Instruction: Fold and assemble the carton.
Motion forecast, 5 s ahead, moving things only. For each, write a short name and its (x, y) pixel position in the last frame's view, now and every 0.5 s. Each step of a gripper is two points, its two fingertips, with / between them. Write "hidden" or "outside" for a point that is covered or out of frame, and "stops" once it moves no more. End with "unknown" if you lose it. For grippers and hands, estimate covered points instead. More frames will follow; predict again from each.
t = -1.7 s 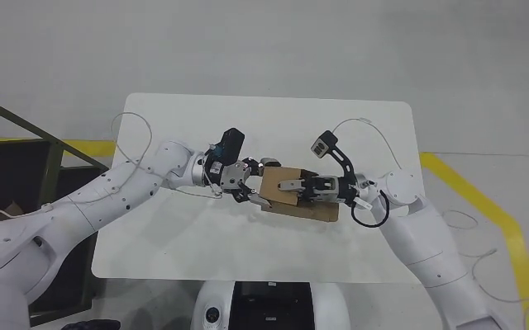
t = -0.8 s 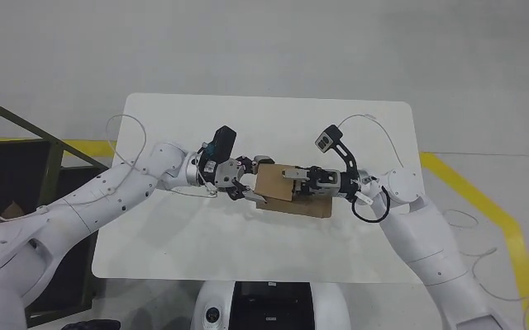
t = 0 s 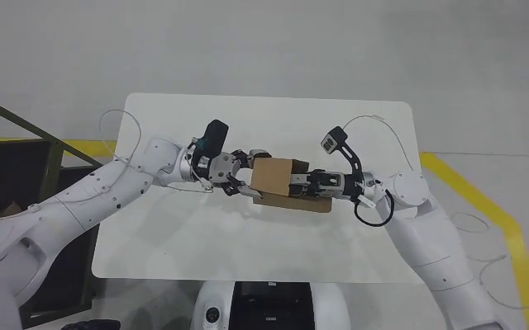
brown cardboard carton: (284, 186) (287, 184) (289, 183) (288, 183) (287, 183) (286, 184) (286, 185) (286, 185) (285, 180) (277, 173) (273, 169)
robot's left gripper: (271, 159)/(263, 197) (276, 158)/(268, 196) (277, 157)/(269, 195) (278, 157)/(270, 195) (276, 157)/(268, 194) (274, 155)/(266, 193) (274, 155)/(267, 193) (275, 156)/(268, 193) (270, 155)/(263, 191) (258, 150)/(254, 185) (253, 146)/(250, 181)
robot's right gripper: (284, 179)/(284, 179) (274, 178)/(274, 179) (270, 179)/(270, 179) (265, 179)/(265, 179) (268, 176)/(268, 176) (267, 181)/(267, 181) (260, 180)/(260, 180) (260, 180)/(260, 180) (281, 168)/(281, 168) (306, 157)/(306, 157) (302, 179)/(302, 179)

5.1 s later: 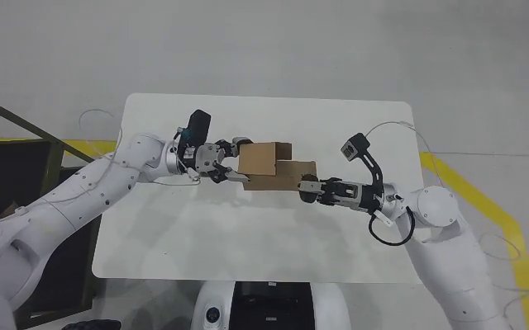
brown cardboard carton: (273, 168) (276, 168) (278, 169) (279, 172) (282, 175) (282, 173) (276, 167) (276, 166) (281, 168) stops
robot's left gripper: (253, 145)/(249, 181) (256, 145)/(252, 181) (260, 147)/(256, 184) (261, 148)/(256, 185) (263, 151)/(258, 187) (263, 149)/(258, 185) (255, 143)/(252, 179) (255, 142)/(251, 179) (261, 148)/(257, 184) stops
robot's right gripper: (298, 185)/(298, 185) (287, 183)/(287, 183) (281, 176)/(281, 176) (306, 152)/(306, 152) (299, 144)/(299, 144) (283, 154)/(283, 154) (332, 138)/(332, 138) (311, 170)/(311, 170) (301, 165)/(301, 165) (306, 164)/(306, 164) (321, 156)/(321, 156)

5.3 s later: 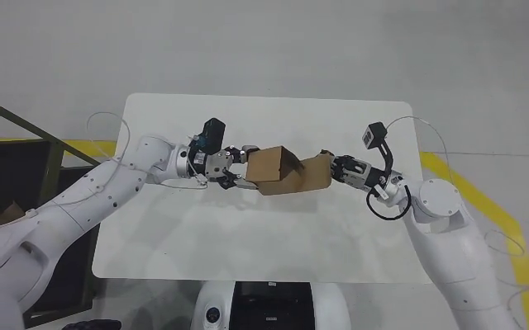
brown cardboard carton: (283, 172) (284, 171) (283, 170) (284, 170) (284, 170) (282, 172) (290, 173) (293, 174) (296, 175) (295, 172) (293, 169)
robot's left gripper: (261, 153)/(257, 189) (262, 151)/(258, 186) (259, 152)/(256, 187) (261, 152)/(257, 187) (261, 151)/(258, 186) (263, 152)/(260, 187) (263, 162)/(262, 177) (265, 163)/(264, 178) (267, 166)/(265, 181) (263, 161)/(261, 183) (267, 161)/(264, 184)
robot's right gripper: (315, 157)/(315, 157) (315, 158)/(315, 158) (347, 136)/(347, 137) (310, 153)/(310, 153) (293, 172)/(293, 172) (277, 179)/(277, 179) (284, 171)/(284, 171) (286, 170)/(287, 170) (286, 167)/(286, 167) (284, 167)/(284, 167) (282, 161)/(282, 161)

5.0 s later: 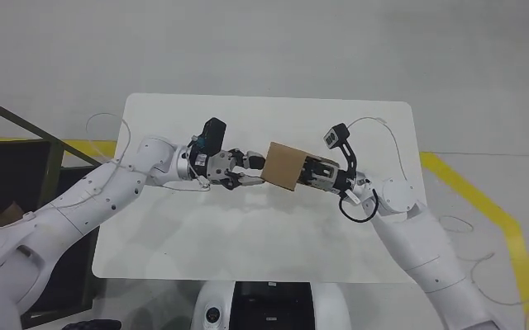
brown cardboard carton: (293, 169) (285, 170) (280, 172) (277, 177) (276, 178) (277, 179) (278, 179) (276, 178) stops
robot's left gripper: (267, 161)/(264, 184) (259, 145)/(254, 185) (255, 145)/(245, 204) (254, 145)/(242, 205) (260, 149)/(246, 209) (262, 149)/(250, 206) (267, 162)/(260, 195) (258, 159)/(253, 191) stops
robot's right gripper: (282, 161)/(282, 161) (281, 160)/(281, 160) (279, 162)/(278, 162) (274, 166)/(274, 166) (272, 168)/(272, 168) (271, 170)/(271, 170) (271, 170)/(270, 171) (282, 160)/(282, 161) (308, 139)/(307, 140) (284, 157)/(284, 157) (277, 165)/(277, 165)

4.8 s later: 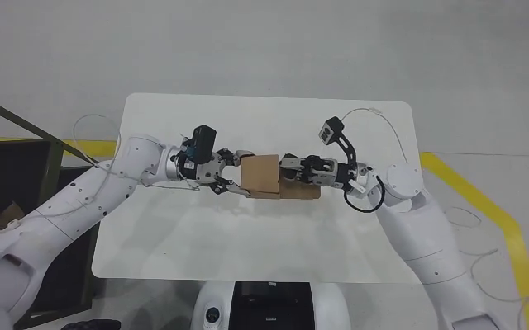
brown cardboard carton: (274, 178) (272, 172) (269, 167) (267, 175) stops
robot's left gripper: (257, 160)/(252, 192) (255, 159)/(251, 191) (248, 150)/(245, 183) (256, 161)/(252, 192) (259, 161)/(255, 192) stops
robot's right gripper: (280, 162)/(279, 163) (297, 150)/(297, 151) (311, 171)/(311, 171) (292, 167)/(292, 167) (290, 167)/(290, 167) (288, 168)/(288, 170) (286, 168)/(286, 173) (284, 172)/(285, 178) (284, 175)/(286, 180) (288, 171)/(289, 176) (286, 170)/(287, 174)

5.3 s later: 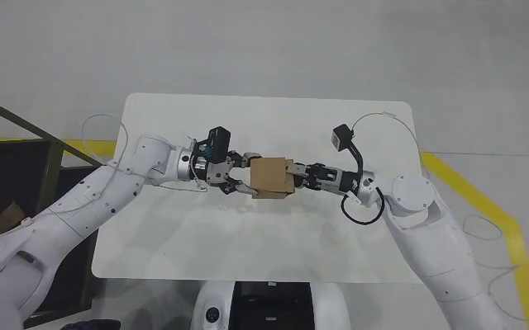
brown cardboard carton: (271, 178) (270, 178) (268, 176) (266, 174) (265, 177) (268, 195) stops
robot's left gripper: (263, 162)/(259, 193) (262, 162)/(259, 192) (261, 160)/(258, 189) (259, 157)/(256, 187) (258, 160)/(256, 189) (262, 183)/(261, 208) (252, 166)/(253, 209) (208, 142)/(218, 182) (175, 129)/(192, 166) (166, 123)/(183, 157) (158, 106)/(179, 137)
robot's right gripper: (287, 167)/(288, 172) (290, 165)/(290, 168) (287, 171)/(287, 171) (292, 166)/(292, 166) (289, 169)/(289, 169) (311, 168)/(311, 168) (312, 174)/(312, 174) (331, 154)/(331, 154) (370, 121)/(370, 121) (396, 102)/(396, 102) (399, 104)/(407, 101)

